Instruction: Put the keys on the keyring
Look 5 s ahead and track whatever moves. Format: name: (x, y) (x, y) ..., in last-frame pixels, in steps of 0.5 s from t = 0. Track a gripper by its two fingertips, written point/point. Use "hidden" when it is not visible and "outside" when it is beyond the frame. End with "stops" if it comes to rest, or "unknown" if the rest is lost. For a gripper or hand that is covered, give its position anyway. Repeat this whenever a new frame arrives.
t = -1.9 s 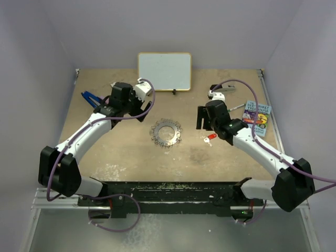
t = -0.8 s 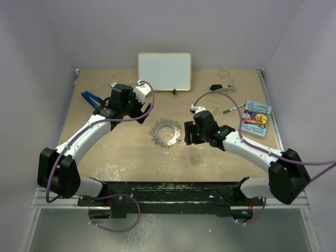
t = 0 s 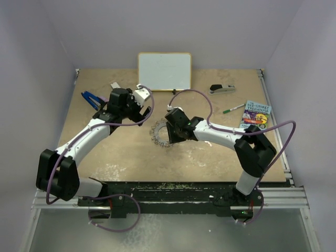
metal disc with keyrings: (166, 133) (166, 133) (166, 133) (166, 133) (166, 133) (167, 133) (166, 133) (165, 137) (166, 142) (166, 144) (165, 146)
robot's left gripper: (134, 104)/(147, 116) (128, 102)/(142, 113) (130, 102)/(142, 114) (129, 102)/(142, 114) (129, 102)/(142, 114) (130, 104)/(143, 115) (145, 108)/(152, 122) (152, 120)/(156, 135) (160, 122)/(162, 137) (163, 127)/(163, 142) (168, 124)/(169, 141)
robot's right gripper: (170, 141)/(175, 140) (172, 144)/(175, 143) (172, 144)/(175, 143) (172, 145)/(175, 145) (172, 145)/(174, 144) (175, 145)/(175, 145) (172, 139)/(172, 139) (169, 135)/(169, 135) stops

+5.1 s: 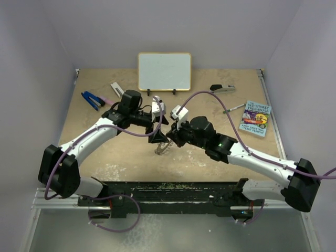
metal disc with keyrings: (164, 146) (164, 149) (167, 136) (167, 146) (165, 147) (163, 154) stops
robot's left gripper: (169, 124)/(169, 141) (172, 129)/(171, 145) (170, 132)/(167, 147) (170, 137)/(167, 148) (170, 138)/(167, 148) (170, 136)/(167, 147) (170, 139)/(166, 149) (169, 143)/(165, 151) (168, 145)/(165, 150) (166, 147)/(164, 151) (167, 142)/(163, 153)
robot's right gripper: (167, 134)/(167, 134) (167, 136)/(167, 136) (168, 140)/(168, 140) (168, 142)/(168, 142) (166, 144)/(166, 144) (166, 145)/(166, 145) (166, 146)/(166, 146) (165, 146)/(165, 146) (165, 147)/(165, 147) (166, 150)/(166, 150) (166, 151)/(166, 151)

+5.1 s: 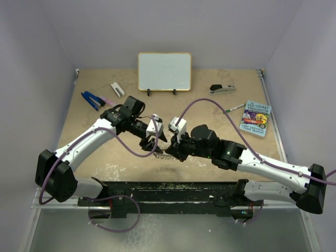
metal disc with keyrings: (165, 153) (161, 153) (163, 153) (164, 153) (164, 153) (167, 151) (167, 155) (167, 155) (165, 150) (161, 144) (156, 138)
robot's left gripper: (167, 142)/(163, 152) (169, 141)/(165, 152) (168, 144)/(166, 151) (167, 148)/(166, 152) (167, 150)/(165, 153) (166, 151)/(166, 151) (167, 150)/(166, 153) (166, 152)/(166, 152) (165, 149)/(165, 149) (161, 140)/(161, 141) (160, 134)/(160, 134)
robot's right gripper: (166, 151)/(166, 151) (165, 148)/(165, 148) (165, 147)/(165, 147) (165, 148)/(165, 148) (165, 150)/(165, 150) (164, 151)/(164, 151) (164, 151)/(164, 151) (164, 151)/(164, 151) (171, 145)/(173, 142) (184, 140)/(199, 136) (207, 131)/(218, 133)

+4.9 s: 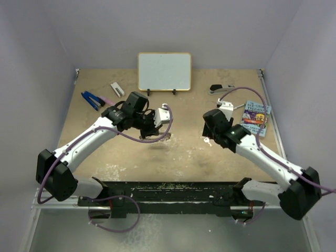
robot's right gripper: (207, 130)/(219, 132) (201, 131)/(208, 132) (202, 134)/(207, 134) (204, 136)/(209, 137) (207, 137)/(209, 137) (208, 137)/(208, 138) (209, 139)/(210, 139) (209, 139)/(211, 139) (211, 142)/(212, 143) stops

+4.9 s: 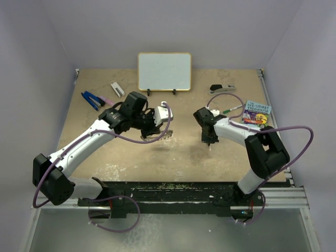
key with red tag: (209, 143) (200, 139) (187, 137) (169, 141) (169, 133) hidden (165, 129) (164, 129) (166, 130) (164, 133) (164, 133)
robot's left gripper: (160, 132)/(160, 133) (161, 129)/(161, 129) stops
robot's right gripper: (210, 142)/(210, 142) (205, 128)/(205, 128) (190, 132)/(190, 132) (170, 140)/(170, 140) (166, 130)/(166, 130) (164, 129)/(164, 129) (163, 126)/(163, 126) (165, 126)/(165, 126) (165, 126)/(165, 126) (163, 130)/(163, 130) (163, 130)/(163, 130)

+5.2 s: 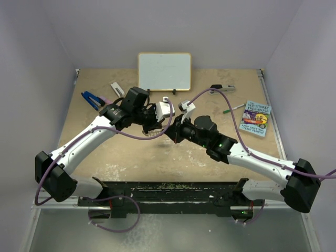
robot's right gripper: (163, 130)/(163, 130) (164, 129)/(164, 129) (164, 128)/(164, 128) (164, 129)/(164, 129) (166, 128)/(166, 128) (167, 129)/(167, 129) (168, 131)/(168, 131) (170, 131)/(170, 131) (168, 135)/(168, 135) (165, 132)/(165, 132) (165, 128)/(165, 128)

